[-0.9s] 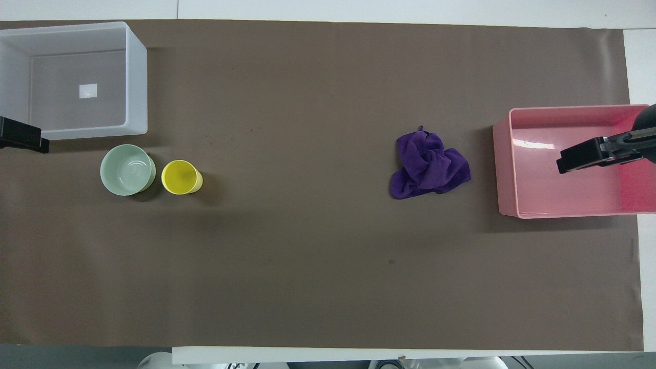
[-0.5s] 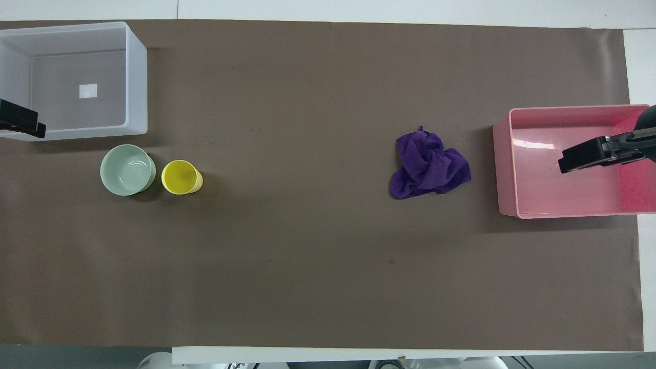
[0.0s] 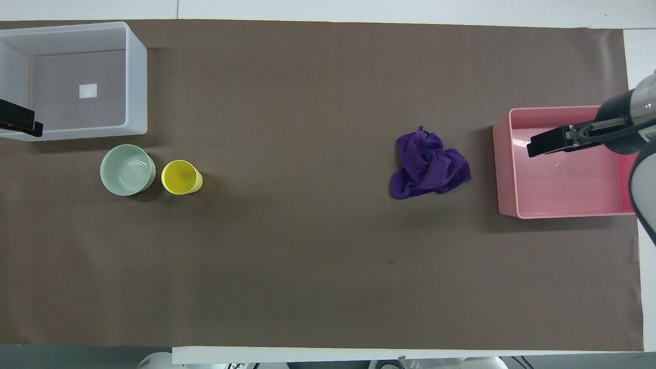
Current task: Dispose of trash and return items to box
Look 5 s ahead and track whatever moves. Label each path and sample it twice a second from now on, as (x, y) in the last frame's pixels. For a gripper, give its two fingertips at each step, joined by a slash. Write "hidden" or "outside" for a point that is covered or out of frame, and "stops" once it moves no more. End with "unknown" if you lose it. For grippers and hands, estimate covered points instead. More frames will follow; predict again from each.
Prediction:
pale green bowl: (128, 170) (128, 170) (128, 170) (130, 169) (95, 147) (79, 91) (89, 78) (93, 74) stops
purple cloth: (429, 165) (429, 165) (429, 165) (429, 165) (428, 161) (481, 148) (556, 154) (571, 168) (549, 175) stops
robot's left gripper: (33, 129)/outside (70, 146)/(22, 148) (123, 179)/(84, 183) (128, 174)/(107, 177) (77, 157)/(76, 158) (53, 90)/(52, 90) (74, 71)/(61, 75) (90, 137)/(45, 146) (160, 190)/(120, 196) (171, 178)/(136, 186) (163, 177)/(160, 177)
robot's right gripper: (583, 143)/(533, 151) (491, 127)/(448, 134) (437, 135)/(400, 140) (433, 157)/(409, 161) (428, 157)/(425, 158) (477, 135)/(474, 135) (583, 133)/(579, 133) (576, 161)/(573, 161) (569, 162)/(553, 164) (571, 144)/(531, 148) (598, 145)/(551, 150)

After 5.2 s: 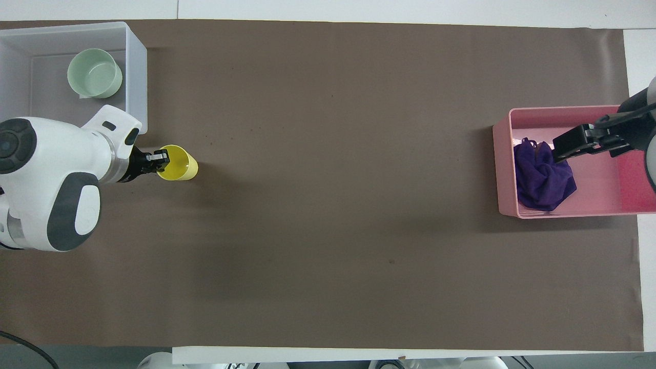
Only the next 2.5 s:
yellow cup: (176, 163) (106, 90) (79, 72) (85, 75) stops
robot's left gripper: (159, 164)/(158, 165) (59, 82)/(58, 82) (71, 72)/(67, 74) (87, 87)/(53, 103) (64, 151)/(13, 156) (10, 131)/outside
robot's right gripper: (609, 152)/(557, 157) (627, 173)/(569, 179) stops

